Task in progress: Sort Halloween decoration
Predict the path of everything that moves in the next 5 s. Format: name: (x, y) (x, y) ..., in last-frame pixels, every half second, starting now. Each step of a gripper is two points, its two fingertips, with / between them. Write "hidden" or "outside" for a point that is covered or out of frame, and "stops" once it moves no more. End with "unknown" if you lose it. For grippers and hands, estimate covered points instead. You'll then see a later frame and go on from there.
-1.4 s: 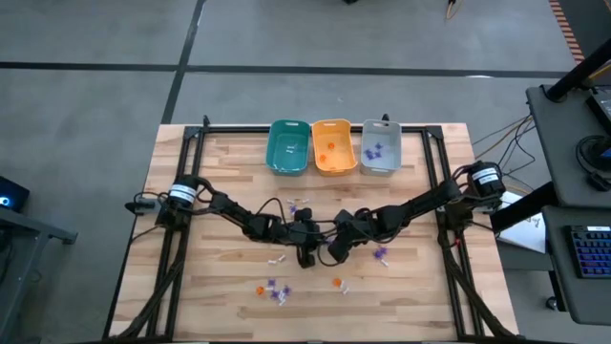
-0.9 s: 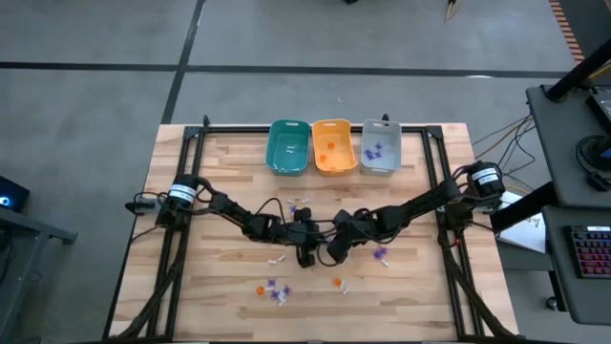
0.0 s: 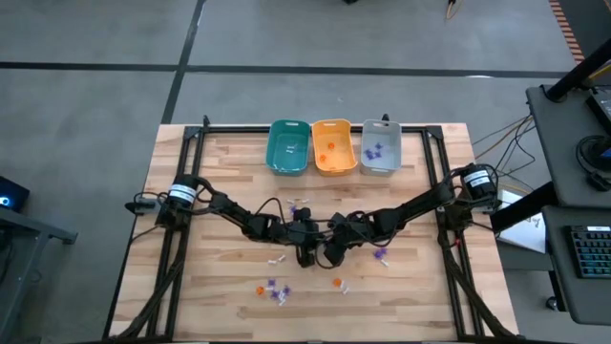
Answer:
robot's left gripper: (326, 238)/(326, 241) (326, 237)/(327, 240) (318, 225)/(319, 227) (300, 219)/(301, 222) (299, 219)/(300, 222) (299, 219)/(300, 222) (299, 219)/(300, 222) (299, 219)/(300, 222) (297, 220)/(298, 223) (294, 221)/(294, 224) (288, 219)/(288, 222)
robot's right gripper: (327, 243)/(327, 243) (328, 242)/(328, 242) (328, 237)/(328, 237) (323, 208)/(323, 208) (338, 152)/(338, 152) (379, 130)/(379, 130) (389, 139)/(389, 139) (386, 138)/(390, 136) (377, 138)/(380, 136) (355, 175)/(357, 172) (350, 194)/(351, 191)

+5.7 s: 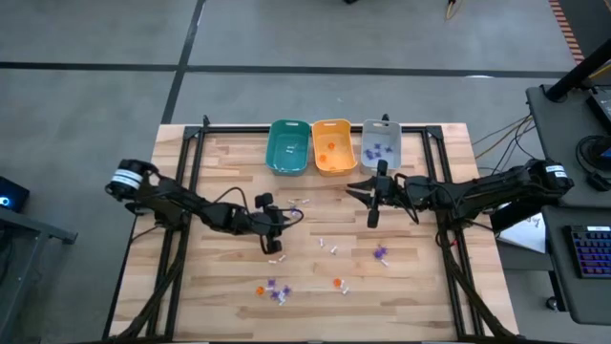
robot's left gripper: (290, 220)/(291, 224) (288, 209)/(289, 216) (289, 200)/(288, 205) (290, 199)/(290, 204) (290, 200)/(290, 204) (290, 200)/(289, 203) (290, 198)/(290, 198) (289, 188)/(289, 188) (288, 167)/(288, 167) (288, 184)/(288, 184) (293, 191)/(293, 191)

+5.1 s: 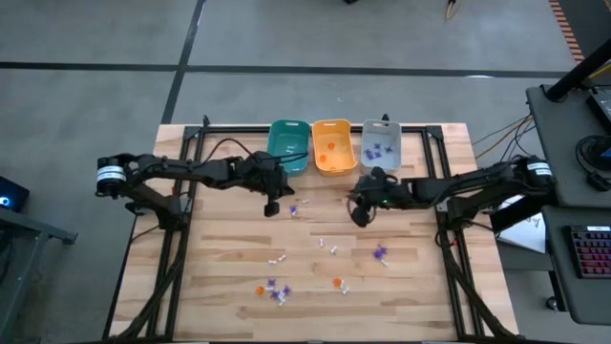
robot's left gripper: (294, 193)/(294, 193) (301, 206)/(301, 206) (302, 205)/(302, 205) (303, 205)/(303, 205) (303, 204)/(303, 204) (303, 204)/(303, 204) (303, 204)/(303, 204) (304, 203)/(304, 203) (304, 200)/(304, 200) (287, 203)/(287, 203) (275, 207)/(275, 207)
robot's right gripper: (347, 196)/(348, 193) (356, 209)/(356, 206) (363, 221)/(363, 212) (371, 235)/(370, 227) (375, 243)/(374, 235) (372, 241)/(372, 233) (369, 237)/(368, 231) (368, 236)/(368, 232) (360, 231)/(360, 231) (332, 195)/(332, 195) (299, 154)/(299, 154)

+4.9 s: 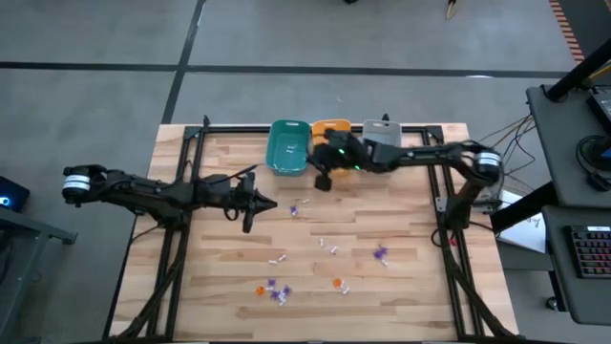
robot's left gripper: (277, 205)/(277, 205) (271, 215)/(271, 215) (271, 215)/(271, 215) (272, 214)/(272, 214) (272, 212)/(272, 212) (274, 210)/(274, 210) (279, 217)/(279, 217) (285, 220)/(285, 220) (285, 230)/(285, 230) (280, 250)/(280, 250) (272, 261)/(272, 261)
robot's right gripper: (306, 160)/(306, 160) (290, 136)/(290, 136) (293, 131)/(293, 131) (292, 131)/(293, 130) (292, 131)/(295, 125) (304, 145)/(306, 139) (329, 167)/(330, 161) (349, 194)/(350, 189) (361, 215)/(362, 210) (360, 223)/(360, 219) (357, 225)/(357, 222)

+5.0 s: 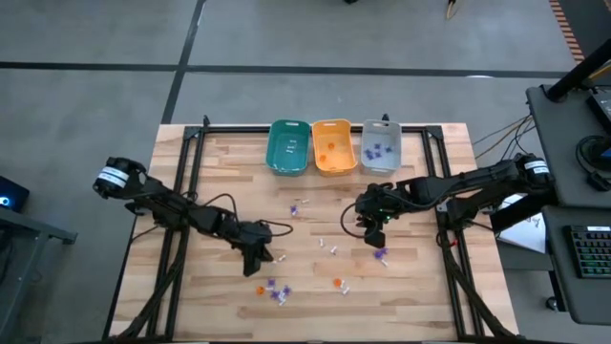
robot's left gripper: (272, 261)/(272, 261) (268, 260)/(268, 260) (271, 261)/(271, 263) (273, 260)/(273, 268) (273, 260)/(273, 262) (271, 259)/(271, 259) (276, 237)/(276, 237) (280, 192)/(280, 192) (286, 151)/(286, 151) (294, 137)/(294, 137) (294, 136)/(294, 136)

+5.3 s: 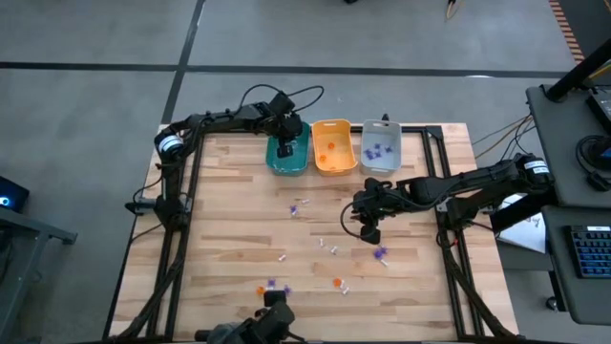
robot's left gripper: (294, 138)/(294, 138) (293, 142)/(293, 142) (293, 144)/(293, 144) (294, 142)/(294, 145) (293, 130)/(294, 134) (302, 141)/(302, 145) (303, 176)/(303, 181) (299, 198)/(299, 203) stops
robot's right gripper: (352, 218)/(352, 214) (351, 218)/(352, 214) (351, 218)/(352, 214) (351, 218)/(352, 214) (351, 218)/(352, 214) (350, 218)/(351, 215) (358, 238)/(359, 235) (391, 244)/(393, 241) (393, 255)/(394, 251) (384, 249)/(385, 246) (381, 242)/(381, 240)

